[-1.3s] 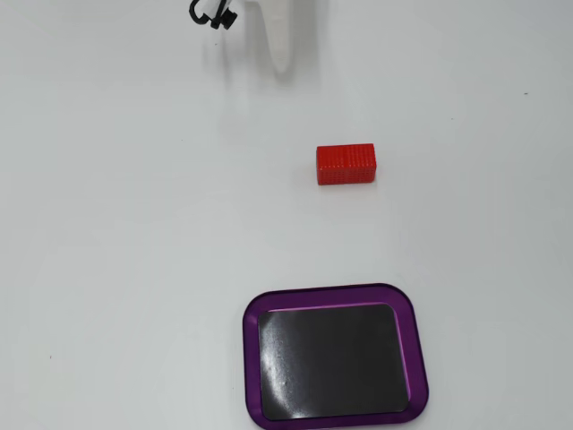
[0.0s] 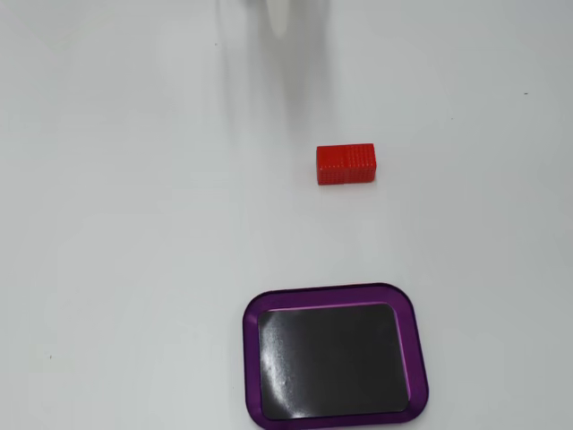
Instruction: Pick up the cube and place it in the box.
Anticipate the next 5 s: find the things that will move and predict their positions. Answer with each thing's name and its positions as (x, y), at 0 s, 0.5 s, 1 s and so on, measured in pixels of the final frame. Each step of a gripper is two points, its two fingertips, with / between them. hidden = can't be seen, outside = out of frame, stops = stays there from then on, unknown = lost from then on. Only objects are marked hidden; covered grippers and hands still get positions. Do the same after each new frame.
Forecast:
red block: (346, 164) (346, 164) (346, 164) (346, 164) (342, 173) (326, 219) (310, 264) (315, 305) (346, 309) (386, 375) (384, 388)
white robot gripper: (278, 35)/(278, 31) (316, 149)/(313, 120) (357, 195)/(344, 147) (369, 195)/(356, 155) (359, 196)/(353, 170) (346, 241)/(340, 216) (332, 287)/(327, 262) (337, 328)/(331, 303) (369, 329)/(361, 304) (375, 331)/(358, 311) (368, 309)/(355, 291)

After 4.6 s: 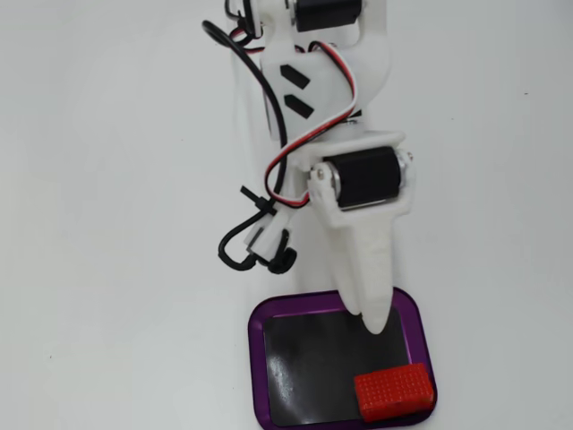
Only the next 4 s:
white robot gripper: (375, 331)/(355, 313) (365, 265)/(353, 249) (346, 88)/(337, 82) (306, 86)/(303, 81) (282, 84)/(282, 80) (282, 78)/(282, 74) (284, 73)/(284, 69) stops

